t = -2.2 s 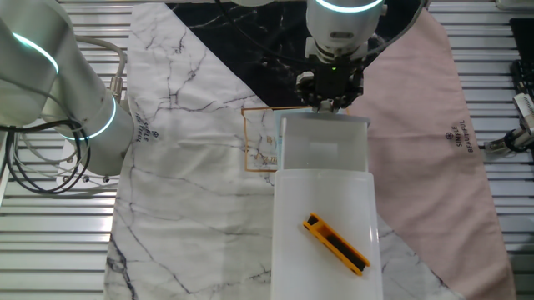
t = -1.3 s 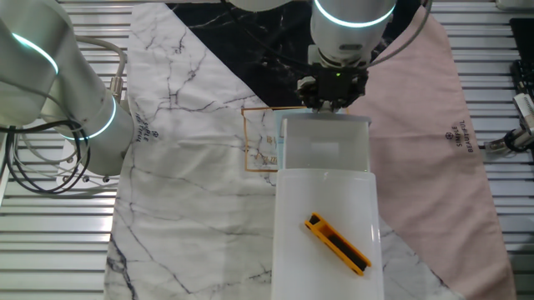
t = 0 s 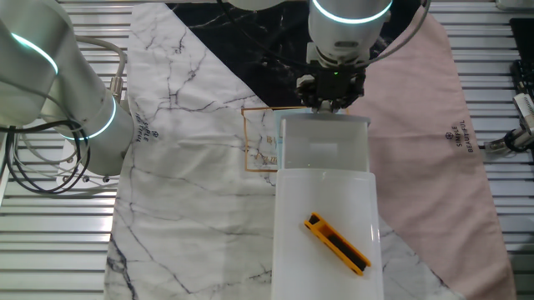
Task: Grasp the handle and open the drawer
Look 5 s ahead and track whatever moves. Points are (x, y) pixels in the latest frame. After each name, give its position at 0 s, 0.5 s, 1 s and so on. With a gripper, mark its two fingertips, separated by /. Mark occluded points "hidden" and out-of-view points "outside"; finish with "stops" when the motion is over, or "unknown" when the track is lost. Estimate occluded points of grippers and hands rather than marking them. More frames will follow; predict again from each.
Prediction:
translucent white plastic drawer: (325, 169) (325, 168) (325, 164) (325, 159) (325, 155) (325, 151) stops
gripper: (318, 110)/(330, 110) (318, 109)/(330, 109) (317, 106)/(329, 107) (318, 101)/(329, 102) (318, 97)/(330, 98) (319, 92)/(330, 93) (319, 89)/(330, 90) (319, 89)/(330, 90) (319, 90)/(330, 90) (316, 89)/(333, 90) (315, 88)/(334, 88)

